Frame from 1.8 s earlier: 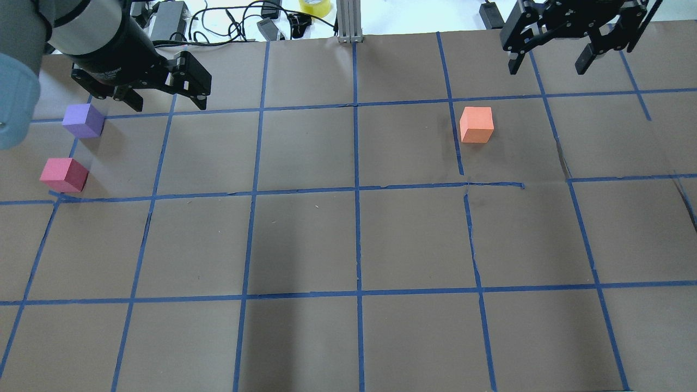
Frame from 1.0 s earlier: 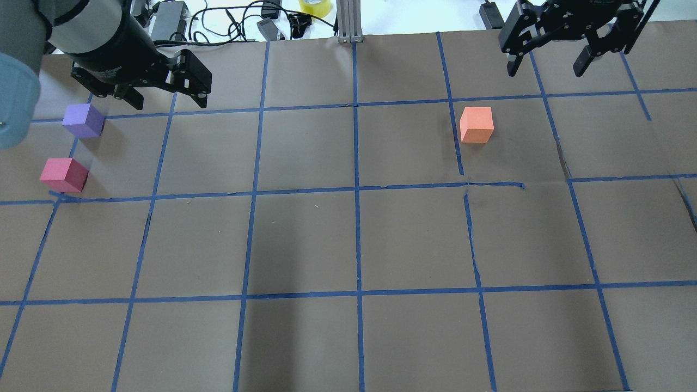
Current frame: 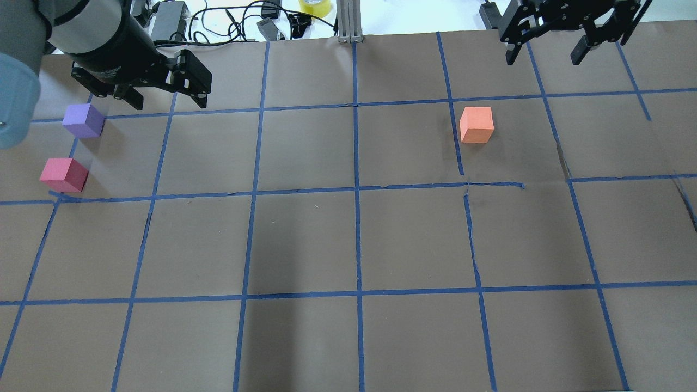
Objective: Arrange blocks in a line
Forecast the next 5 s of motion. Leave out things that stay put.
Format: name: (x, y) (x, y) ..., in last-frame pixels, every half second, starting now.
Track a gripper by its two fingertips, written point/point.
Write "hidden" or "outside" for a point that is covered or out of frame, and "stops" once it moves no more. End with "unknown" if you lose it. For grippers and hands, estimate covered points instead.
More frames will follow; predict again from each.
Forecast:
orange block: (476, 124) (476, 124) (476, 124) (476, 124) (476, 124) (475, 119) (441, 112) (372, 124) (320, 134) (308, 141) (307, 145)
robot's right gripper: (512, 60)/(572, 60) (503, 52)/(559, 53) (479, 71)/(522, 72) (467, 102)/(505, 104) (462, 122)/(497, 124) (466, 123)/(489, 124) (430, 109)/(454, 111) (361, 125)/(385, 128) (308, 133)/(331, 138) (296, 139)/(318, 144) (297, 143)/(326, 147)

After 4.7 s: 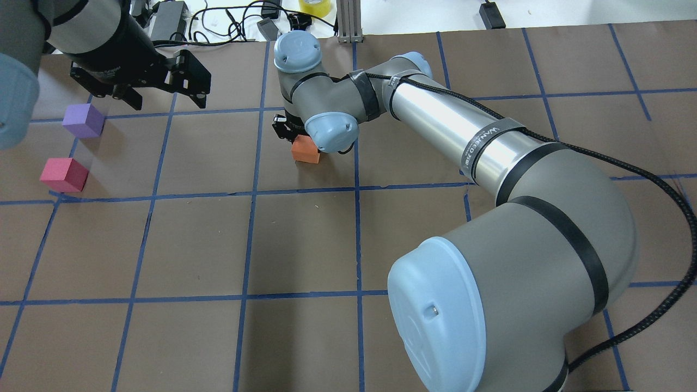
orange block: (307, 145) (307, 145) (307, 146) (307, 146) (307, 146) (307, 146) (307, 146) (307, 146) (307, 146) (290, 139) (272, 131)
robot's left gripper: (143, 105)/(202, 102) (143, 105)/(202, 103) (144, 106)/(202, 103) (147, 110)/(204, 107) (149, 112)/(206, 110) (154, 97)/(209, 94) (219, 101)/(262, 97) (276, 113)/(313, 107) (291, 132)/(326, 130) (299, 148)/(327, 147) (286, 140)/(307, 140)
robot's right gripper: (299, 144)/(321, 148) (295, 131)/(331, 137) (363, 90)/(404, 95) (486, 60)/(537, 65) (497, 60)/(559, 61) (474, 95)/(535, 90) (476, 96)/(536, 92) (482, 91)/(542, 91) stops

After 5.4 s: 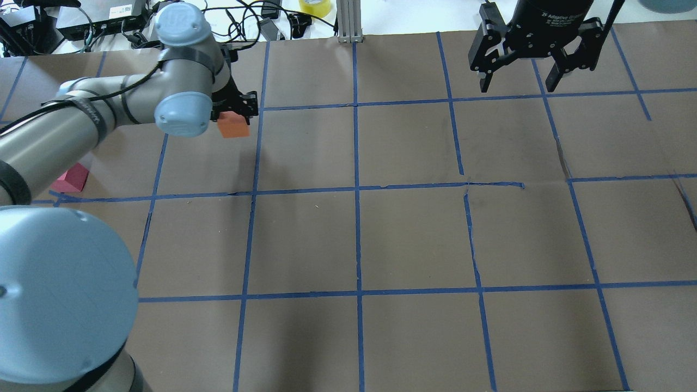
orange block: (232, 121) (149, 122) (77, 125) (66, 124) (57, 125) (53, 132) (52, 137) (55, 140) (61, 142) (67, 145) (72, 146)
robot's left gripper: (229, 124)/(251, 121) (144, 126)/(166, 123) (73, 125)/(95, 125) (52, 119)/(74, 120) (54, 131)/(75, 131) (51, 137)/(72, 137) (47, 139)/(68, 139) (52, 142)/(73, 142) (58, 145)/(78, 145) (63, 147)/(83, 146) (70, 147)/(89, 147)

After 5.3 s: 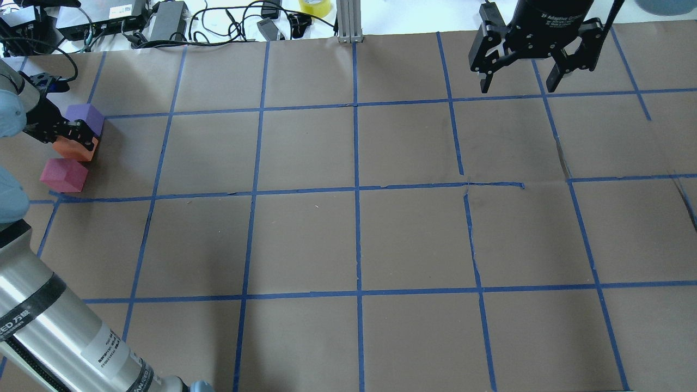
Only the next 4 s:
robot's left gripper: (71, 147)/(90, 147) (63, 146)/(91, 146) (48, 138)/(82, 138) (12, 120)/(51, 119) (43, 91)/(92, 86) (124, 81)/(177, 73) (152, 89)/(207, 82) (156, 100)/(211, 94) (157, 102)/(212, 96)

